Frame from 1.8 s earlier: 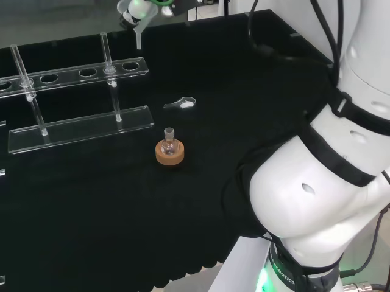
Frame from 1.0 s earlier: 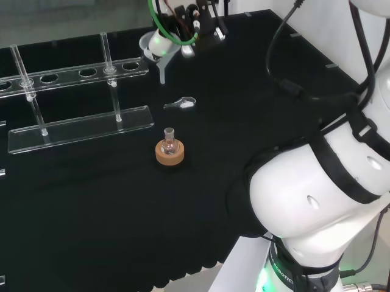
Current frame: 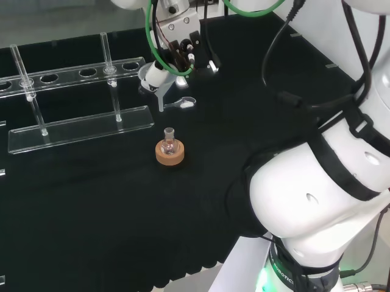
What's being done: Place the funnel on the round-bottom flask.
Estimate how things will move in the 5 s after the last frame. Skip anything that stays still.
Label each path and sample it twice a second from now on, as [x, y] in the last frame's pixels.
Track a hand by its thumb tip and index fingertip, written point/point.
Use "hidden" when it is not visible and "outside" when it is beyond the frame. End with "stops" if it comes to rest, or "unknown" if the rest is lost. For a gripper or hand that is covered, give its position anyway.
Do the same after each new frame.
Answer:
translucent plastic funnel: [158, 83] [159, 89] [160, 95] [161, 98] [162, 102] [164, 105] [166, 109] [169, 111] [169, 112] stops
robot hand: [147, 88]/[162, 80] [148, 95]/[163, 86] [149, 100]/[164, 91] [151, 102]/[166, 95] [152, 106]/[166, 98] [153, 108]/[168, 101] [156, 112]/[171, 105] [160, 114]/[174, 107] [160, 116]/[174, 109] [158, 118]/[172, 111] [159, 119]/[173, 112]

